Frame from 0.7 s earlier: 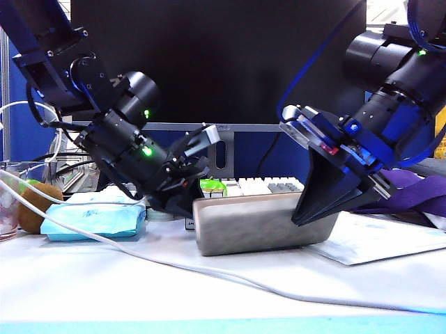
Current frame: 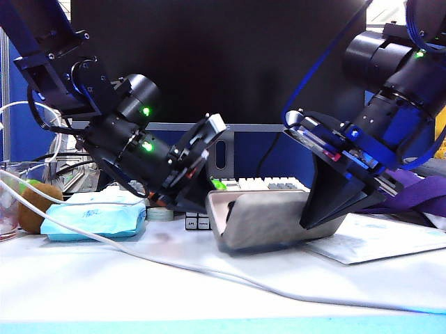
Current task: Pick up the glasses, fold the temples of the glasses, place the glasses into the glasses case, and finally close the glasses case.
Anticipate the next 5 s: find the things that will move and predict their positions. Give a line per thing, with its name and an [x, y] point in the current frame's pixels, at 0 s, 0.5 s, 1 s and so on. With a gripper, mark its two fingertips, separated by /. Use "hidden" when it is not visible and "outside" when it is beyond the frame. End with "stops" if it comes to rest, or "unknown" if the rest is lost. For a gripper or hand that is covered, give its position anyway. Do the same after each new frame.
gray glasses case: [275, 221] [277, 210] [296, 213] [287, 238] [243, 264] stops
black-framed glasses: [275, 219] [280, 213] [282, 210] hidden hidden hidden hidden hidden hidden hidden hidden
robot's left gripper: [233, 216]/[234, 215] [250, 198]/[251, 198] [270, 193]/[271, 192] [299, 180]/[300, 179] [271, 126]/[273, 126] [236, 64]/[237, 63] outside outside outside [67, 84]/[69, 83] outside
robot's right gripper: [303, 227]/[303, 227] [310, 232]/[310, 232] [317, 235]/[317, 235] [303, 210]/[303, 210] [299, 165]/[299, 165] [291, 91]/[291, 91] outside [435, 54]/[435, 54] outside outside outside

